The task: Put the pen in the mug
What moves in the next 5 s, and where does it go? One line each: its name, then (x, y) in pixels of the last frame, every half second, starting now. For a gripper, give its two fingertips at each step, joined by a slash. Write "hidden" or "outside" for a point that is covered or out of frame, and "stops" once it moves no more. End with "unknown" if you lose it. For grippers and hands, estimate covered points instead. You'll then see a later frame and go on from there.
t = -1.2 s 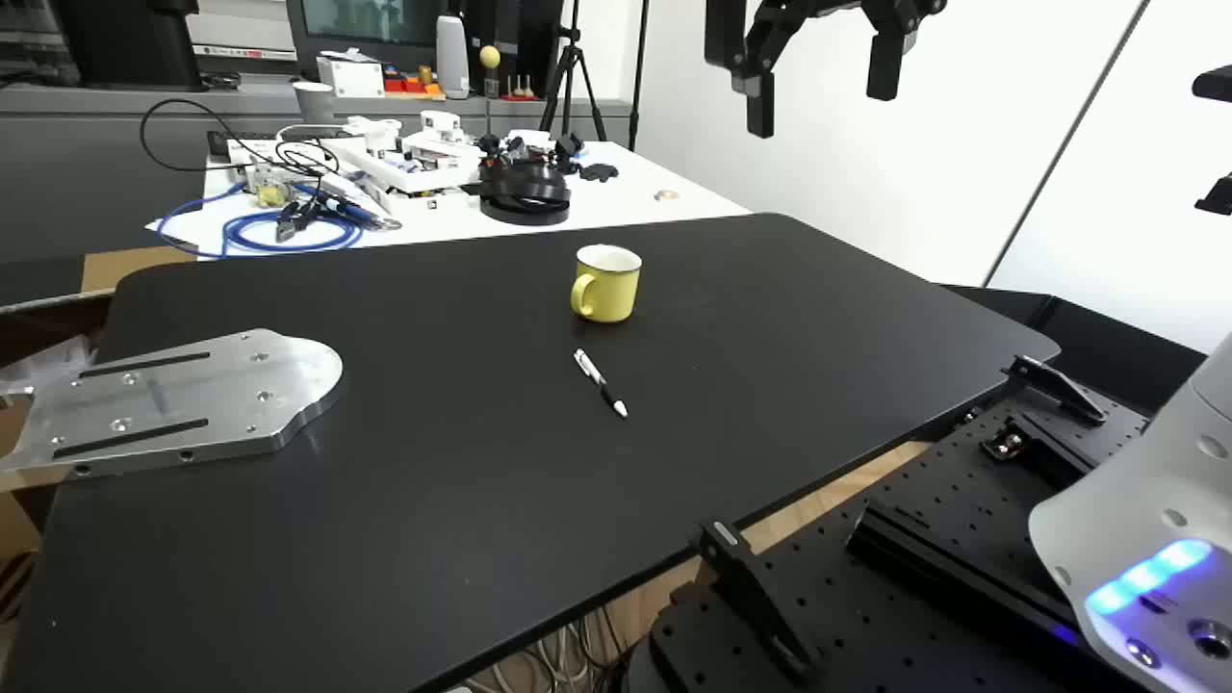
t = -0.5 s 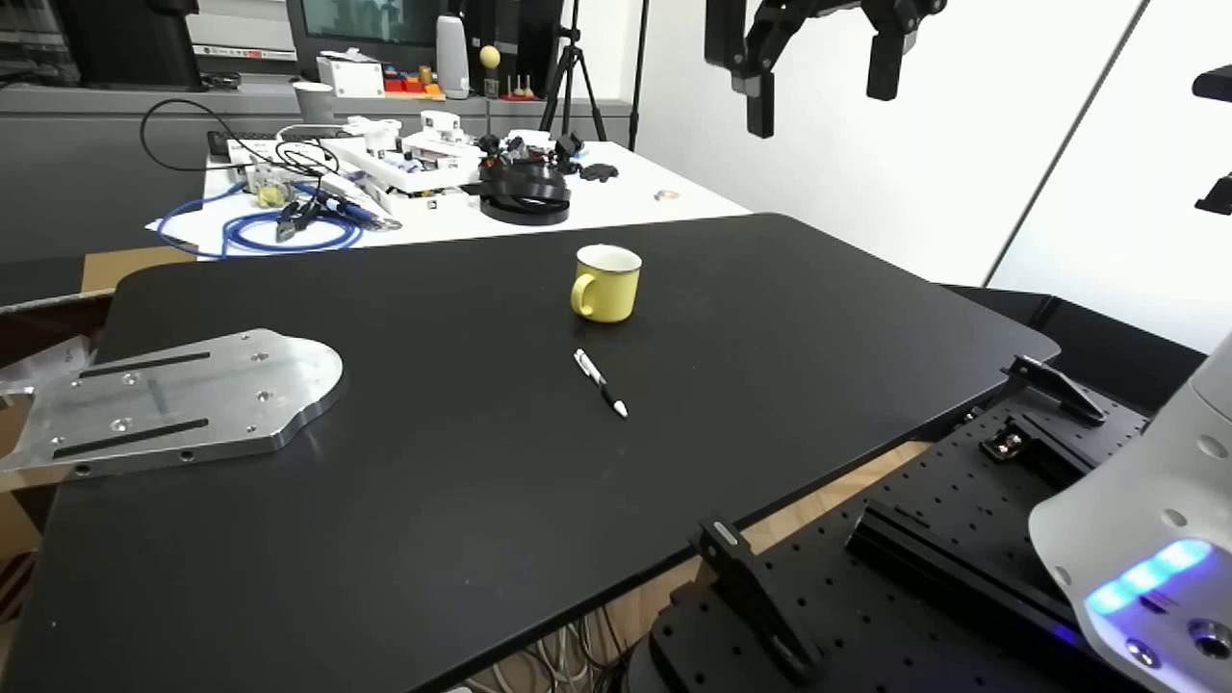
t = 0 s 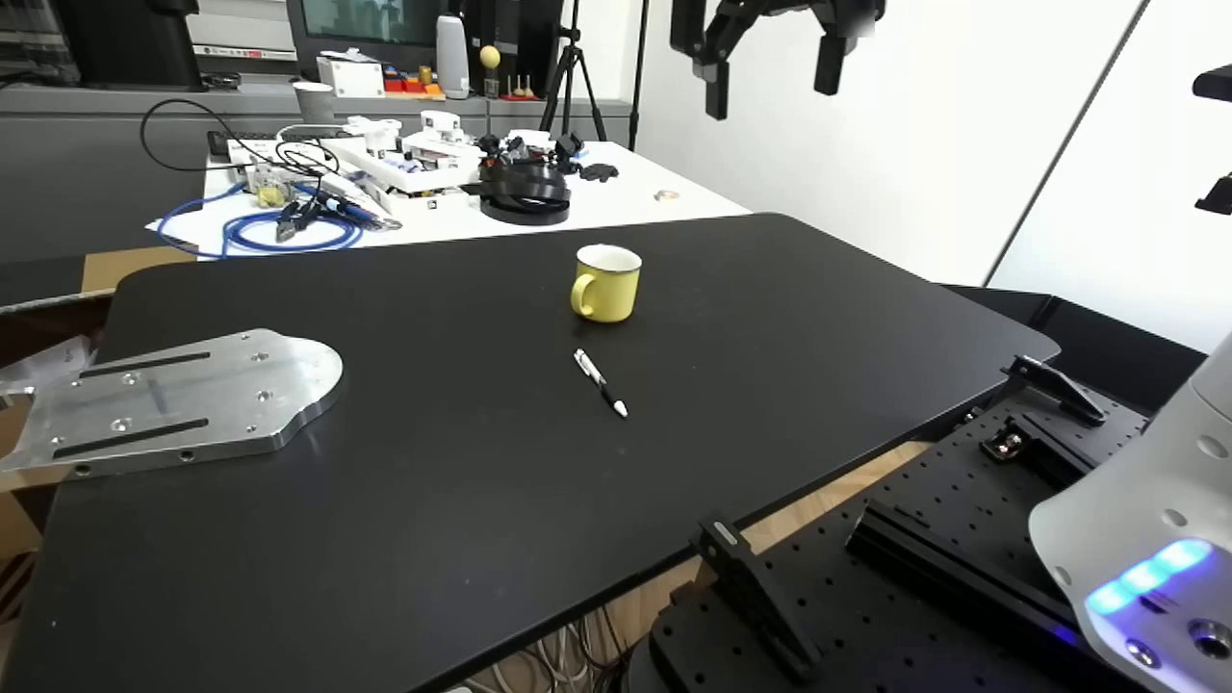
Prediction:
black and white pen: (601, 383) (601, 383) (601, 383) (601, 383) (601, 383) (601, 383) (601, 383) (604, 377) (608, 369) (612, 359) (614, 315)
gripper: (813, 91)/(714, 112) (684, 134)/(603, 134) (616, 245)/(541, 247) (618, 298)/(546, 308) (616, 325)/(545, 339) (616, 327)/(546, 340) (622, 352)/(556, 364) (606, 367)/(559, 377) (598, 366)/(582, 370) (606, 348)/(591, 352) (605, 312)/(590, 316)

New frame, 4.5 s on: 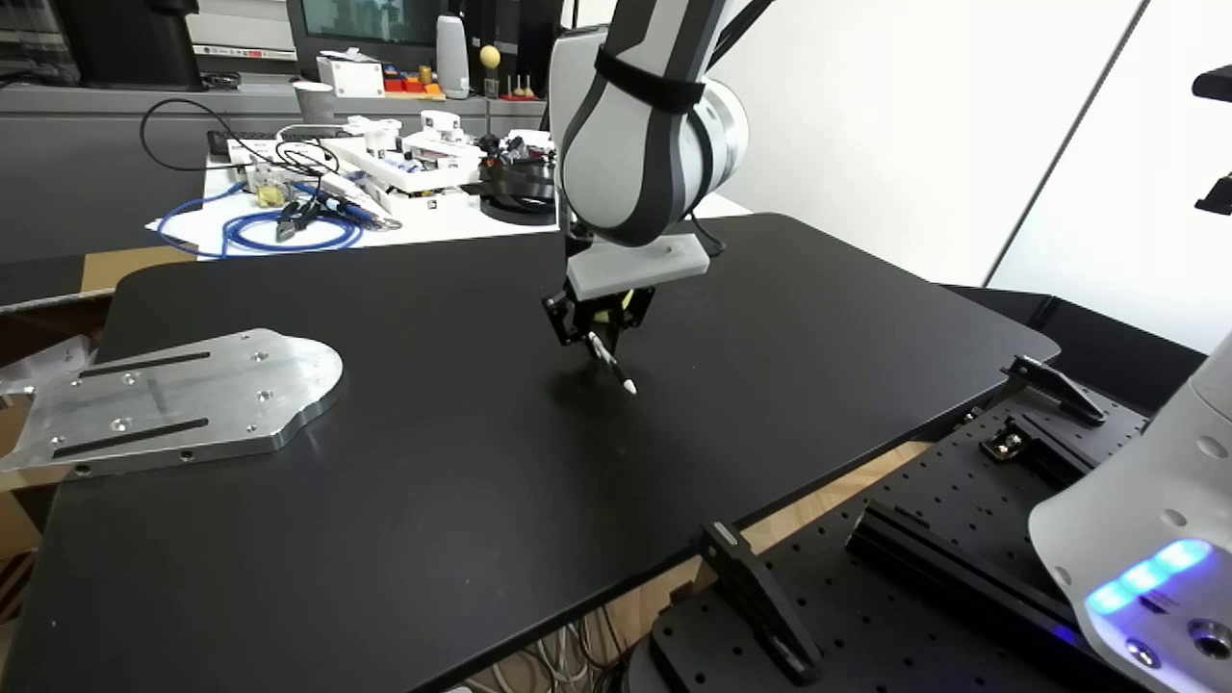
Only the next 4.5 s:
black and white pen: (612, 362) (614, 318) (616, 274) (620, 231) (631, 204) (641, 205) (634, 207) (618, 208) (615, 229) (615, 247)
gripper: (606, 350)/(591, 354) (606, 316)/(590, 319) (608, 269)/(592, 272) (618, 218)/(602, 221) (631, 185)/(616, 188) (642, 189)/(628, 191) (637, 189)/(622, 190) (619, 185)/(605, 185) (617, 206)/(603, 206) (616, 220)/(602, 220)

